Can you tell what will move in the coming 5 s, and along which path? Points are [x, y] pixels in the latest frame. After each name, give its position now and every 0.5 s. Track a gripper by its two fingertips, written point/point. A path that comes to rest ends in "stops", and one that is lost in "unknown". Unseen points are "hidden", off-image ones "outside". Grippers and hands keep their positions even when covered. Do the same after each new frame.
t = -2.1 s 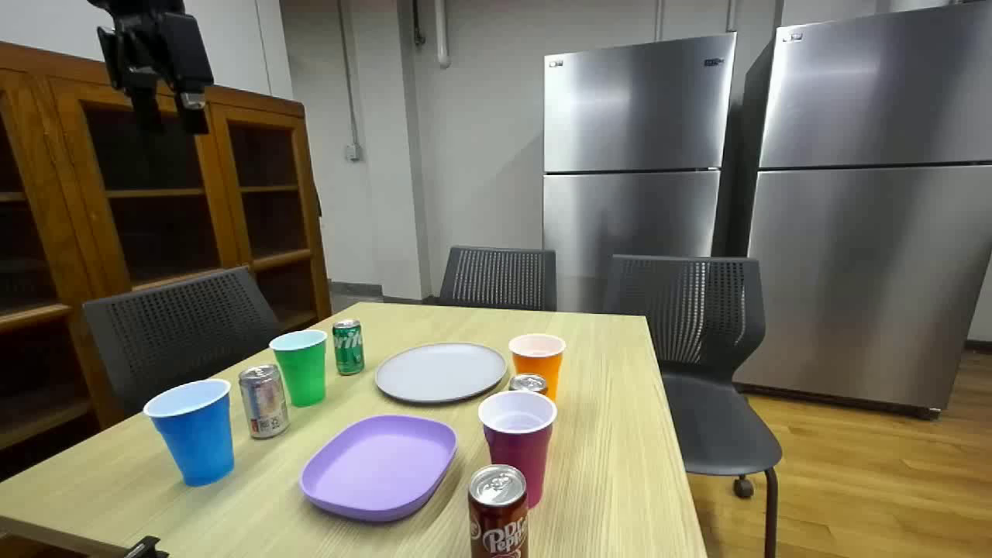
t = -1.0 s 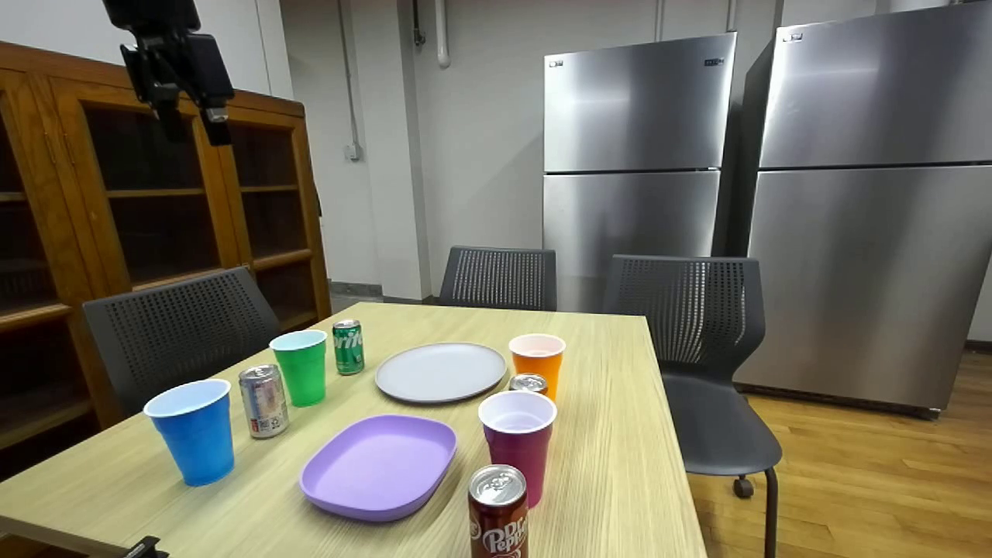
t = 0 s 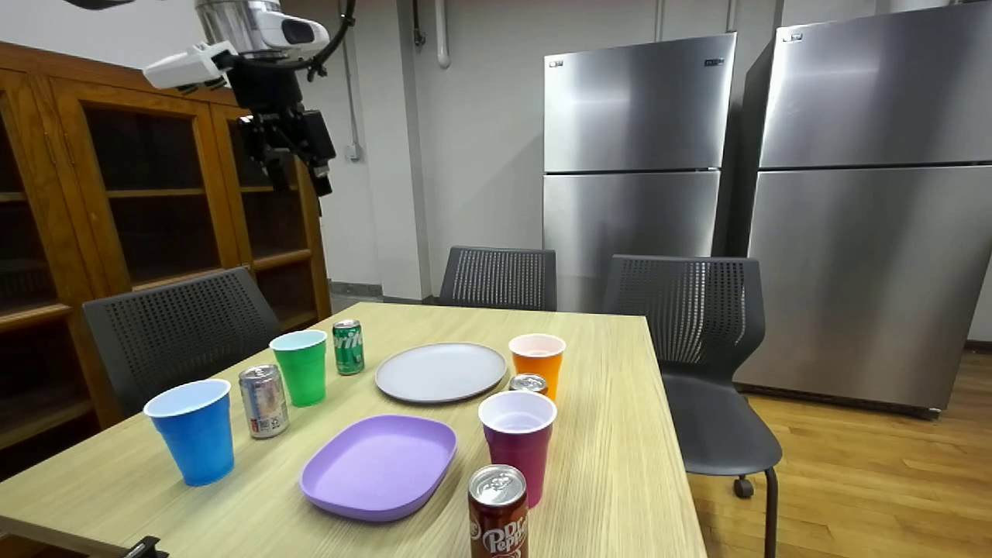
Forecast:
orange plastic cup: [536, 369] [536, 369] [536, 369] [536, 369] [536, 369] [536, 369] [536, 369] [541, 365] [549, 360] [530, 317] [489, 290]
gripper: [326, 193]/[285, 192] [382, 214]/[344, 211] [436, 246]/[401, 242] [481, 284]/[447, 279] [516, 311]/[484, 306] [534, 336]/[506, 331] [536, 350]/[514, 346] [540, 352]/[532, 350] [542, 335]/[541, 335] [526, 292]/[525, 292] [479, 267]/[478, 267]

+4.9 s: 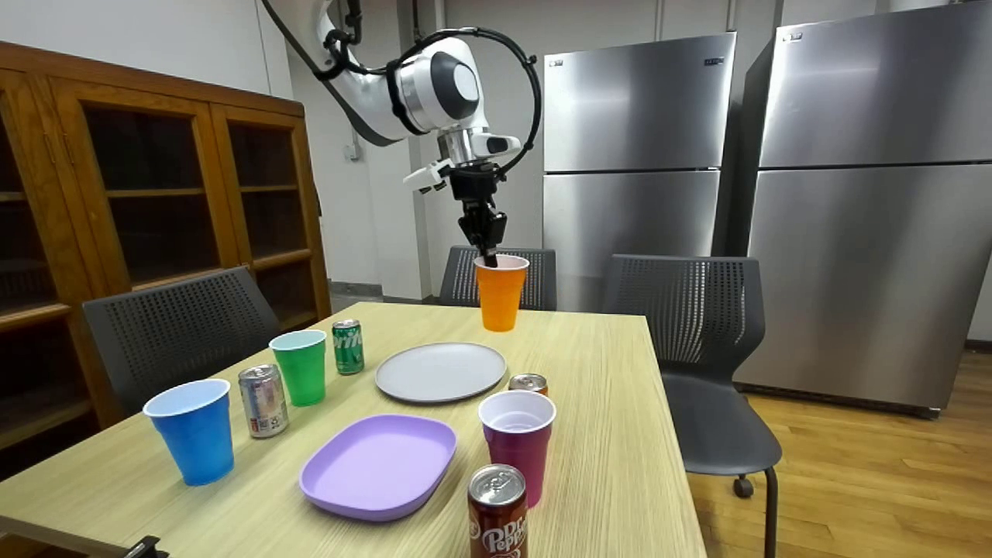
orange plastic cup: [501, 291] [456, 287] [424, 288] [412, 298] [411, 310] [409, 320] [408, 330] [409, 336] stops
gripper: [493, 269]/[492, 269] [448, 265]/[447, 265] [415, 266]/[414, 266] [405, 278]/[404, 278] [406, 290]/[405, 290] [402, 301]/[401, 301] [405, 310]/[404, 310] [407, 314]/[407, 314] [410, 314]/[403, 310] [403, 296]/[391, 290] [385, 284]/[372, 278]

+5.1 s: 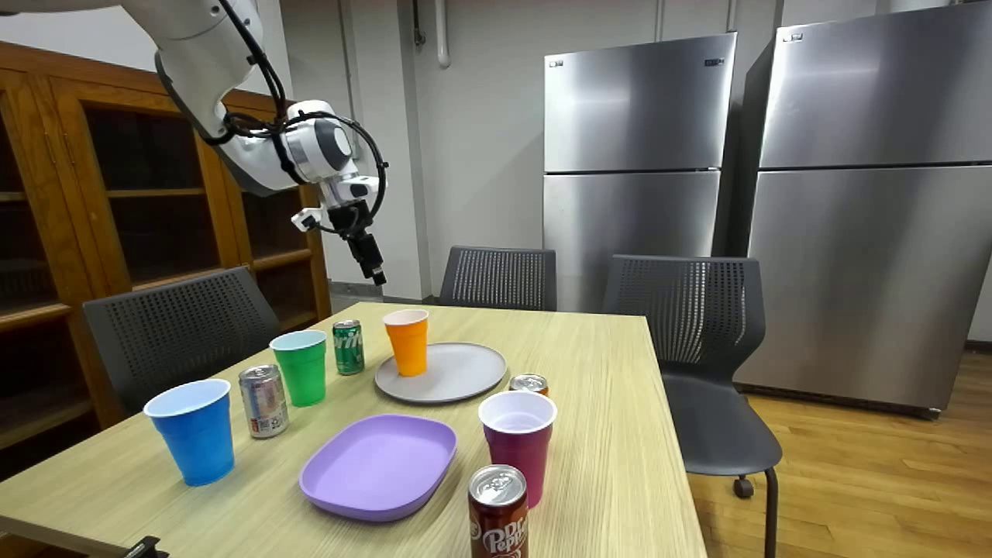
green Sprite can: [349, 347] [349, 347] [349, 347] [349, 347] [349, 347] [349, 347] [349, 347] [351, 345] [354, 338] [357, 327] [349, 316]
gripper: [383, 283]/[371, 277] [383, 284]/[371, 278] [372, 297]/[358, 290] [363, 307]/[348, 301] [357, 321]/[341, 316] [356, 335]/[340, 330] [356, 342]/[345, 339] [358, 342]/[347, 338] [360, 339]/[350, 335] [364, 323]/[353, 318] [357, 312]/[345, 308]

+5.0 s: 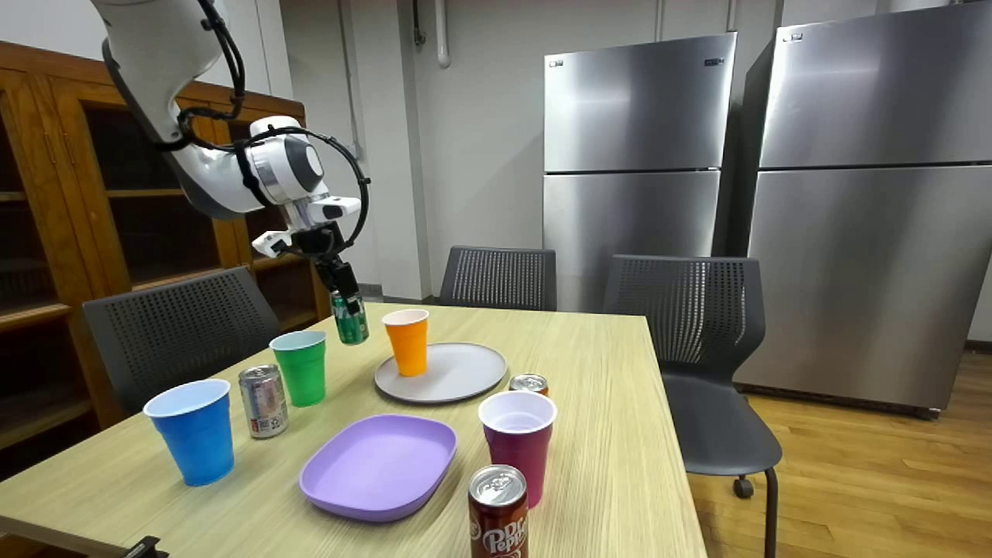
green Sprite can: [349, 316] [340, 326] [347, 346] [356, 366] [364, 386] [367, 408] [367, 416] stops
gripper: [357, 312]/[345, 308] [347, 322]/[336, 316] [337, 342]/[329, 335] [352, 361]/[346, 353] [366, 381]/[362, 372] [369, 403]/[365, 394] [370, 412]/[367, 402] [372, 402]/[367, 387] [376, 360]/[368, 346] [363, 327]/[347, 317] [344, 312]/[323, 304]

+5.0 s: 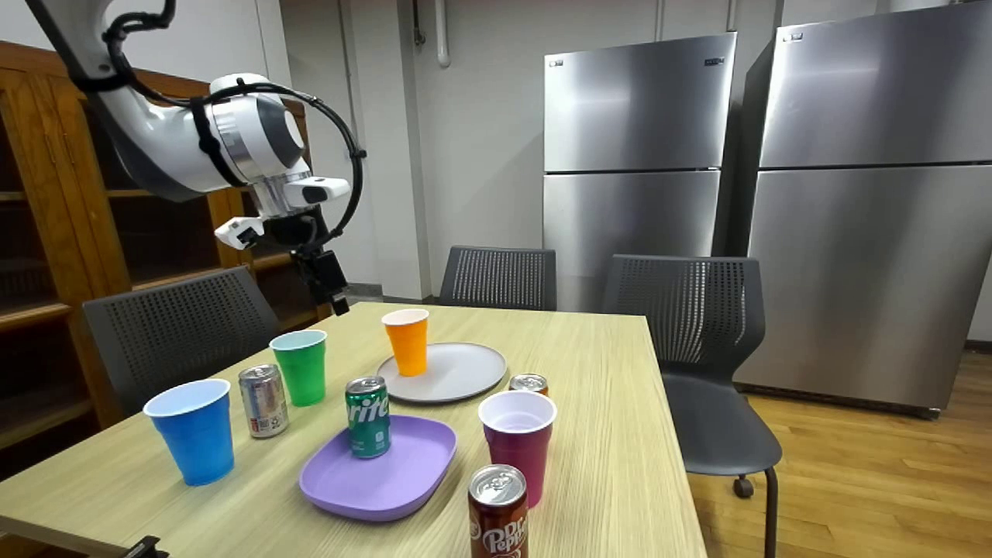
green plastic cup: [302, 367] [302, 367] [304, 367] [306, 366] [305, 365] [305, 362] [306, 353] [313, 329] [338, 311] [385, 311] [426, 310]
gripper: [344, 312]/[323, 304] [338, 324]/[312, 319] [338, 337]/[309, 332] [340, 342]/[310, 338] [341, 346]/[313, 343] [330, 357]/[320, 355] [325, 349]/[323, 349] [328, 321]/[327, 321] [357, 301]/[355, 300] [408, 299]/[406, 299] [442, 304]/[440, 304]

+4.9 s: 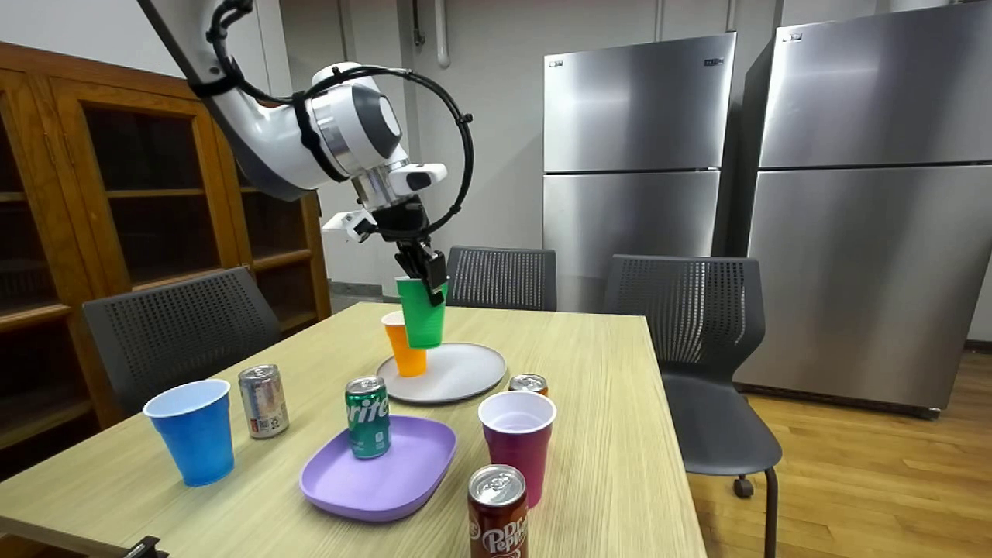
green plastic cup: [423, 310] [441, 313] [460, 313] [468, 318] [465, 319] [460, 321] [460, 324] [461, 326] [464, 328] stops
gripper: [439, 304]/[438, 304] [454, 309]/[453, 308] [472, 310]/[471, 309] [479, 315]/[478, 315] [473, 316]/[472, 315] [470, 318]/[470, 318] [469, 321]/[469, 320] [470, 322]/[468, 321] [472, 318]/[464, 313] [472, 303]/[460, 295] [471, 293]/[458, 283]

